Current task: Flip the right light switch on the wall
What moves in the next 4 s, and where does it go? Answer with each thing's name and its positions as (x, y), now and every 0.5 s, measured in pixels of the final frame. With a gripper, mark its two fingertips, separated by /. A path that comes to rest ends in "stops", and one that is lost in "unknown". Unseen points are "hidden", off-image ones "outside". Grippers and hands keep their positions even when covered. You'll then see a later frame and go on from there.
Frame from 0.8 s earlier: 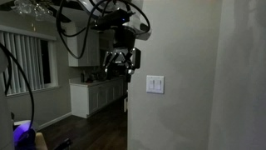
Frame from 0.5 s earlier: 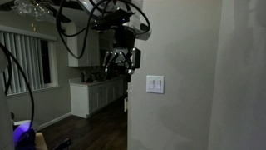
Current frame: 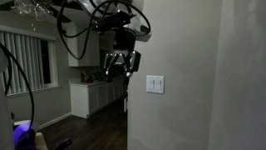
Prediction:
black two-finger gripper: (109, 82)/(126, 84) (137, 86)/(145, 87) (150, 87)/(153, 87) (152, 86)/(153, 86) (154, 86)/(156, 86) (157, 86)/(159, 86) (159, 86)/(161, 86) (163, 91)/(165, 91) (162, 92)/(164, 92)

